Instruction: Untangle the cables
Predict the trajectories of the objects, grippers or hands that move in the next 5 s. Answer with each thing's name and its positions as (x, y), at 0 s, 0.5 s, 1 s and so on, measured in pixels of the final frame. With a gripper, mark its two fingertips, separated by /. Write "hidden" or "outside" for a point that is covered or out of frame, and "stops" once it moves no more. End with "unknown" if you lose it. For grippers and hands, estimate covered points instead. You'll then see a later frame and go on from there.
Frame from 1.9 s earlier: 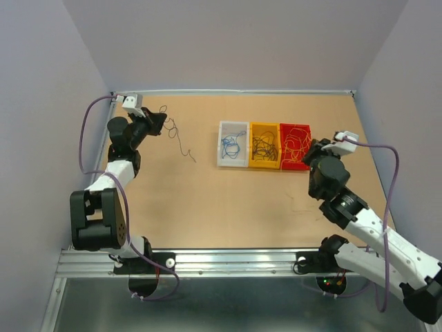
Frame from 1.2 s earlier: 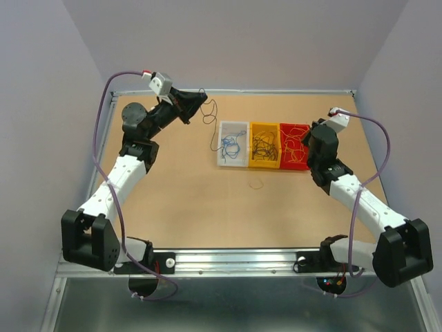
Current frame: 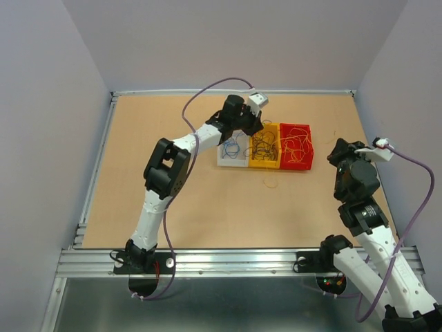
dark brown cable: (260, 140) (261, 151) (259, 149) stops
thin yellow cable: (291, 156) (287, 154) (293, 141) (304, 126) (307, 118) (303, 117) (297, 116) (300, 117) (297, 123) (297, 125) (295, 132)
robot's left gripper: (263, 128)/(263, 128) (266, 145)/(271, 151) (264, 122)/(273, 131) (252, 122)/(261, 131) (250, 138)/(259, 147) (264, 136)/(271, 147) (282, 135)/(289, 146) (288, 142)/(288, 142) (292, 137)/(292, 137) (295, 129)/(295, 129) (286, 143)/(286, 143)
robot's right gripper: (341, 138)/(341, 138) (337, 134)/(337, 134) (357, 104)/(357, 104) (344, 67)/(344, 67) (347, 47)/(347, 47) (333, 57)/(333, 57) (331, 55)/(331, 55) (336, 56)/(336, 56) (336, 92)/(336, 92) (342, 97)/(342, 97) (331, 111)/(331, 111)

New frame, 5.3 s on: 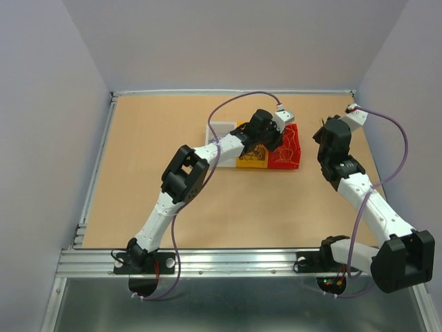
dark brown cable: (253, 149) (252, 148) (251, 148) (251, 148) (250, 148) (246, 148) (244, 147) stops
thin yellow cable: (293, 133) (293, 132) (293, 130) (293, 125) (291, 126) (286, 132) (283, 137) (282, 140) (281, 142) (278, 143) (275, 144)
white bin with blue cables: (220, 145) (220, 145) (220, 145) (220, 145) (219, 145) (215, 145) (213, 145) stops
yellow bin with dark cables: (252, 145) (252, 145) (251, 145) (251, 145) (250, 145) (247, 145) (244, 145) stops
red bin with yellow cables: (284, 146) (283, 146) (283, 146) (283, 146) (282, 146) (278, 146) (276, 146) stops
robot's left gripper: (282, 144)/(282, 144) (285, 136)/(285, 136) (285, 139)/(285, 139) (284, 135)/(284, 135) (276, 137)/(276, 137) (269, 138)/(271, 140) (269, 128)/(273, 132) (275, 129)/(276, 130) (276, 137)/(276, 137) (279, 143)/(279, 143) (277, 131)/(281, 134)
robot's right gripper: (326, 125)/(326, 125) (328, 121)/(328, 121) (328, 121)/(328, 121) (328, 121)/(328, 121) (325, 123)/(325, 123) (309, 133)/(309, 133) (308, 137)/(308, 137) (310, 144)/(310, 144) (305, 150)/(305, 150) (286, 141)/(286, 141) (284, 139)/(284, 139)

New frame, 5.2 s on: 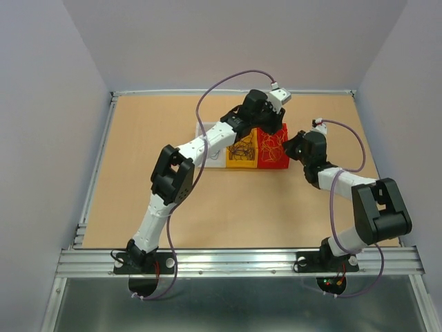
robot's left gripper: (278, 124)/(283, 128) (258, 126)/(267, 134) (206, 118)/(216, 126) (203, 124)/(214, 133) (203, 123)/(213, 132) (203, 123)/(213, 132) (202, 122)/(213, 132) (202, 122)/(213, 132) (202, 124)/(212, 134) stops
robot's right gripper: (284, 142)/(284, 142) (282, 141)/(282, 141) (274, 145)/(274, 145) (275, 134)/(281, 136) (262, 110)/(278, 113) (263, 117)/(273, 118) (268, 120)/(269, 120) (271, 132)/(271, 132) (271, 140)/(271, 140) (268, 116)/(279, 118) (253, 142)/(267, 143)

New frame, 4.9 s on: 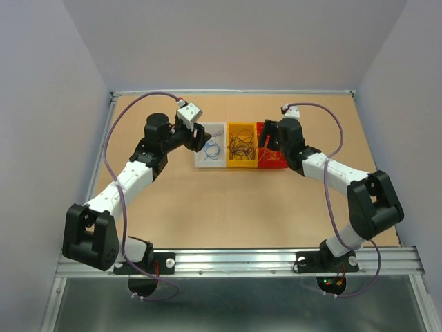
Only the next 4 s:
thin yellow cable: (272, 147) (272, 147) (272, 141) (271, 139) stops
robot's left gripper: (200, 125)/(211, 135) (199, 124)/(211, 134) (200, 124)/(211, 134) (200, 124)/(211, 134) (200, 124)/(211, 134) (200, 124)/(211, 134) (200, 125)/(211, 135) (198, 124)/(212, 135) (159, 122)/(182, 131)
robot's right gripper: (258, 136)/(275, 138) (258, 147)/(269, 149) (262, 151)/(269, 153) (261, 152)/(268, 154) (261, 154)/(262, 154) (266, 145)/(266, 145) (279, 138)/(279, 138) (269, 139)/(287, 143) (288, 154)/(308, 153)

